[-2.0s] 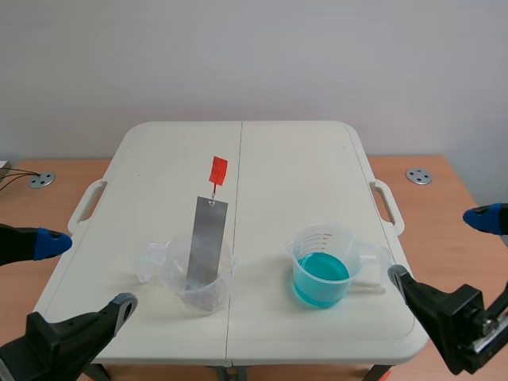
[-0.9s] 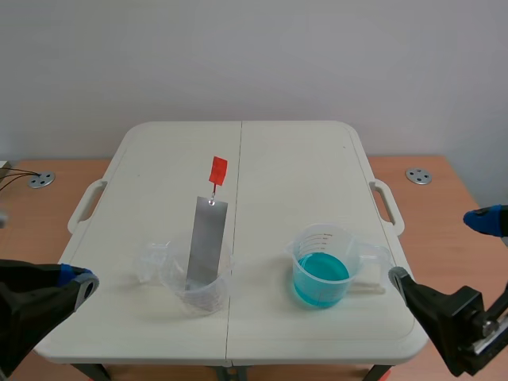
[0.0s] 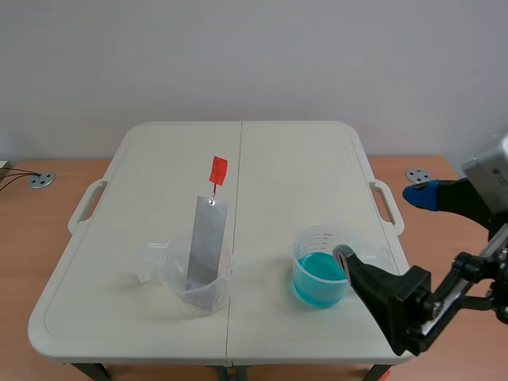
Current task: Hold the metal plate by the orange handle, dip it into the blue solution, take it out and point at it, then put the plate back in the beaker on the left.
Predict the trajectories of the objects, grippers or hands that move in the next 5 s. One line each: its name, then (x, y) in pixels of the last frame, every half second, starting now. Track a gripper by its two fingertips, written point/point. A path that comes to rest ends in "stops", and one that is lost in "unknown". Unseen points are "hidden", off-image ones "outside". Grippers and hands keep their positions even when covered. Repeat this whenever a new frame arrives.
metal plate with orange handle: (206, 240) (206, 240) (206, 240) (206, 240) (206, 240) (206, 240) (206, 240) (204, 239) (198, 241) (192, 243) (183, 232)
robot's right gripper: (353, 248)/(417, 198) (288, 212)/(352, 166) (258, 181)/(319, 154) (225, 175)/(282, 157) (196, 172)/(252, 156) (174, 187)/(229, 171) (175, 176)/(219, 163) (187, 172)/(210, 165) (186, 173)/(198, 169) (181, 176)/(182, 175) (165, 164)/(166, 164)

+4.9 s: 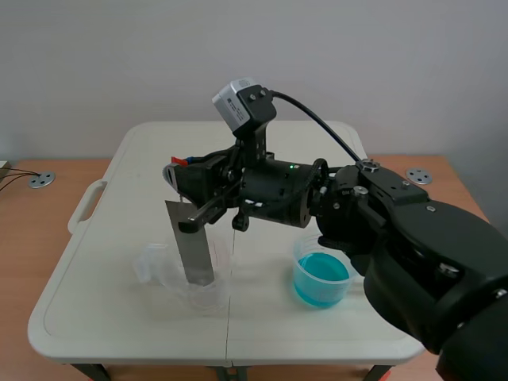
metal plate with orange handle: (189, 237) (161, 210) (151, 165) (239, 140) (315, 125) (352, 126) (351, 129) (350, 131) (350, 133) (349, 134) (351, 139)
robot's left gripper: outside outside outside outside outside (135, 246)/(135, 246) (217, 231)/(217, 231) (261, 214)/(261, 214) (295, 216)/(295, 216) (299, 213)/(299, 213) (174, 198)/(174, 198)
robot's right gripper: (174, 170)/(175, 170) (135, 142)/(136, 141) (123, 68)/(124, 67) (222, 31)/(223, 30) (325, 25)/(326, 24) (367, 27)/(368, 26) (367, 29)/(368, 28) (366, 32)/(367, 32) (366, 32)/(367, 31) (366, 32)/(367, 31) (366, 37)/(366, 36)

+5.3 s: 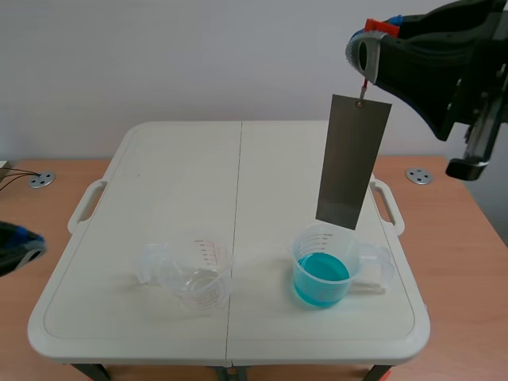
metal plate with orange handle: (352, 142) (348, 165) (337, 198) (325, 231) (323, 237) (322, 237) (322, 237) (322, 237) (324, 224) (326, 207) (328, 181)
robot's left gripper: (43, 246)/(43, 246) outside outside outside outside outside outside outside outside outside outside
robot's right gripper: (365, 45)/(365, 45) (361, 82)/(362, 81) (346, 128)/(346, 128) (326, 176)/(327, 175) (321, 181)/(322, 180) (321, 181)/(322, 180) (321, 181)/(322, 180) (321, 181)/(322, 180) (321, 180)/(322, 180) (330, 148)/(330, 147) (352, 93)/(353, 92)

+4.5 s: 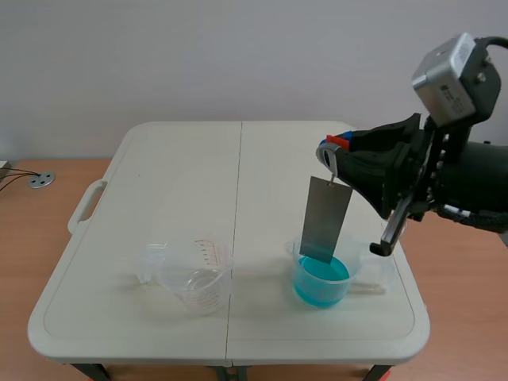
metal plate with orange handle: (326, 207) (328, 181) (330, 155) (333, 139) (335, 138) (337, 139) (337, 139) (337, 139) (326, 131) (296, 119) (228, 116)
robot's left gripper: outside outside outside (93, 188)/(93, 188) (216, 191)/(216, 191) (256, 207)/(256, 207) (256, 218)/(256, 218) (252, 219)/(252, 219) (110, 228)/(110, 228) outside outside
robot's right gripper: (330, 148)/(330, 147) (352, 93)/(353, 92) (354, 49)/(355, 48) (348, 36)/(349, 35) (348, 36)/(349, 36) (348, 39)/(348, 38) (348, 39)/(348, 38) (348, 39)/(348, 38) (347, 38)/(348, 37) (298, 9)/(299, 8) (205, 2)/(207, 1)

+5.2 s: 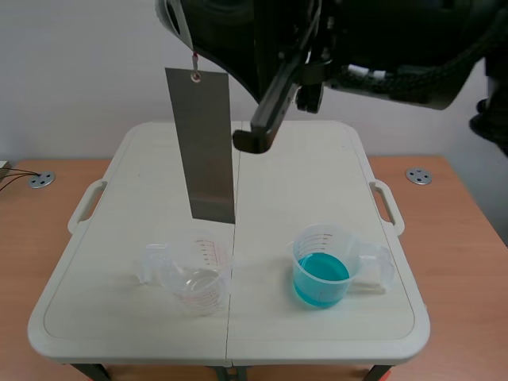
metal plate with orange handle: (202, 122) (168, 156) (167, 175) (167, 191) (169, 218) (176, 245) (184, 247) (188, 246) (198, 241) (202, 239) (202, 239)
robot's right gripper: (177, 8)/(179, 7) (140, 65)/(141, 64) (139, 98)/(140, 98) (128, 111)/(129, 110) (146, 151)/(146, 150) (151, 188)/(152, 188) (150, 199)/(158, 193) (139, 208)/(168, 185) (161, 180)/(217, 152) (208, 160)/(260, 133) (265, 181)/(320, 141)

